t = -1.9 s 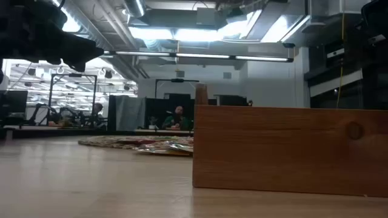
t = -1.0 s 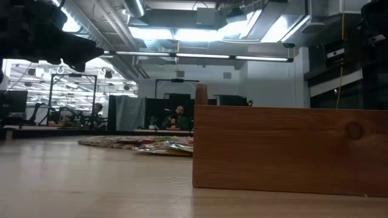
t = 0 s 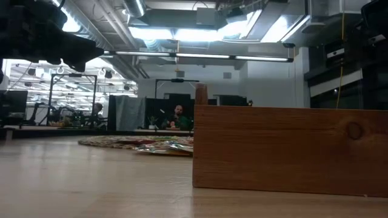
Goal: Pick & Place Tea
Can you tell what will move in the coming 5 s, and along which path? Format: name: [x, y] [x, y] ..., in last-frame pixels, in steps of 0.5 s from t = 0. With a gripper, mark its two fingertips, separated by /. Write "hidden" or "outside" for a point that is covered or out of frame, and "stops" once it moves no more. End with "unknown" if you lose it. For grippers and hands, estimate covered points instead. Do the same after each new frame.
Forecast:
robot's left gripper: [103, 52]/[96, 46] [104, 39]/[97, 28] [107, 41]/[101, 32] [124, 80]/[123, 78] [146, 103]/[146, 103] [156, 123]/[156, 123] [156, 141]/[156, 141] [156, 147]/[156, 147] [157, 147]/[157, 147] [158, 146]/[158, 146] [163, 143]/[163, 143]
robot's right gripper: [373, 17]/[349, 28] [316, 34]/[309, 48] [299, 55]/[296, 66] [268, 81]/[269, 86] [227, 86]/[230, 90] [206, 87]/[210, 91] [194, 96]/[198, 101] [191, 117]/[196, 124] [178, 122]/[183, 129] [183, 128]/[189, 135] [181, 127]/[187, 134]

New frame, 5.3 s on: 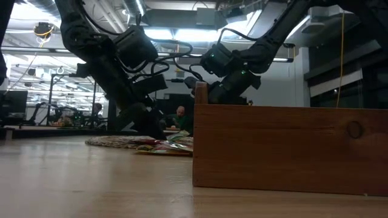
yellow-green lemon tea packet: [181, 137] [181, 139] [181, 130] [177, 107] [166, 84] [162, 78] [160, 74] [163, 66] [181, 59] [189, 56] [193, 55]
robot's left gripper: [163, 142]/[163, 142] [165, 141]/[165, 141] [162, 133]/[162, 134] [159, 79]/[160, 78] [154, 74]/[153, 68] [153, 74]/[153, 70] [152, 71]/[152, 71] [152, 50]/[152, 50] [173, 54]/[173, 54] [177, 50]/[177, 50] [182, 46]/[182, 45]
robot's right gripper: [181, 128]/[186, 133] [176, 137]/[177, 138] [181, 124]/[181, 124] [182, 95]/[182, 95] [168, 73]/[168, 73] [165, 66]/[165, 66] [166, 64]/[166, 65] [198, 47]/[198, 48] [202, 31]/[202, 33] [201, 32]/[201, 38] [194, 36]/[195, 41]

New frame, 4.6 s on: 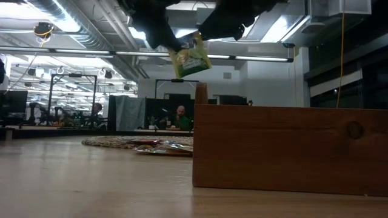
yellow-green lemon tea packet: [190, 55] [193, 54] [200, 56] [231, 58] [290, 51] [310, 69] [330, 87] [324, 95] [328, 105] hidden hidden
robot's left gripper: [179, 48]/[179, 48] [182, 46]/[182, 46] [181, 48]/[180, 47] [176, 50]/[174, 46] [184, 40]/[183, 37] [195, 17]/[194, 11] [193, 9]/[192, 3] [199, 1]/outside stops
robot's right gripper: [199, 32]/[200, 39] [193, 36]/[194, 39] [194, 37]/[194, 37] [231, 39]/[231, 39] [287, 29]/[287, 29] [319, 37]/[319, 38] [322, 56]/[322, 57] [318, 65]/[317, 66] [316, 68]/[315, 70] [318, 64]/[309, 75] [346, 84]/[335, 94]

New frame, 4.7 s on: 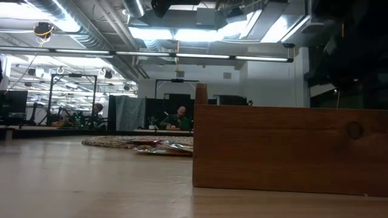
robot's left gripper: [199, 1]/outside [197, 6]/[196, 0] [172, 68]/[173, 67] [154, 107]/[154, 107] [168, 112]/[168, 112] [185, 117]/[185, 117] [184, 123]/[184, 123] [182, 125]/[182, 124] [183, 140]/[185, 135] [189, 139]/[193, 132] [190, 136]/[191, 134]
robot's right gripper: [329, 72]/[318, 86] [321, 81]/[313, 89] [256, 93]/[259, 95] [223, 77]/[225, 82] [223, 111]/[224, 115] [229, 118]/[232, 122] [227, 135]/[231, 138] [222, 152]/[224, 153] [221, 152]/[223, 153] [215, 149]/[217, 150] [212, 147]/[214, 148]

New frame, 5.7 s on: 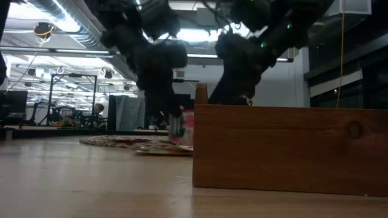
red strawberry tea packet: [188, 128] [183, 109] [188, 89] [191, 83] [192, 87] [188, 80] [178, 49] [175, 23] [176, 20] [180, 20] [185, 19]
robot's left gripper: [179, 113]/[179, 113] [171, 90]/[171, 90] [181, 74]/[181, 74] [181, 72]/[181, 72] [180, 72]/[180, 72] [172, 49]/[172, 47] [157, 32]/[157, 25] [162, 26]/[161, 14] [166, 22]/[166, 18] [166, 32]/[166, 32] [172, 13]/[172, 13]
robot's right gripper: [211, 99]/[212, 101] [198, 67]/[200, 73] [193, 64]/[195, 70] [199, 76]/[200, 79] [199, 77]/[199, 77] [196, 77]/[196, 77] [187, 45]/[187, 46] [186, 21]/[186, 21] [186, 20]/[186, 20] [194, 41]/[195, 48] [243, 76]/[246, 82]

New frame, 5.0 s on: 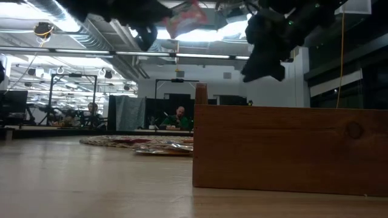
red strawberry tea packet: [185, 19] [205, 45] [226, 70] [242, 98] [242, 134] stops
robot's left gripper: [172, 13]/[172, 13] outside [222, 72]/[222, 72] [221, 70]/[221, 70] [222, 74]/[220, 67] [202, 90]/[202, 84] [157, 102]/[156, 100] [135, 110]/[136, 108] [171, 107]/[172, 106] [186, 131]/[187, 131] [182, 143]/[182, 143]
robot's right gripper: [243, 76]/[246, 82] [262, 93]/[264, 98] [269, 100]/[272, 103] [268, 100]/[271, 103] [268, 100]/[271, 103] [270, 99]/[272, 102] [249, 96]/[251, 101] [227, 99]/[229, 103] [226, 103]/[229, 106] [224, 104]/[228, 108] [214, 124]/[217, 128]

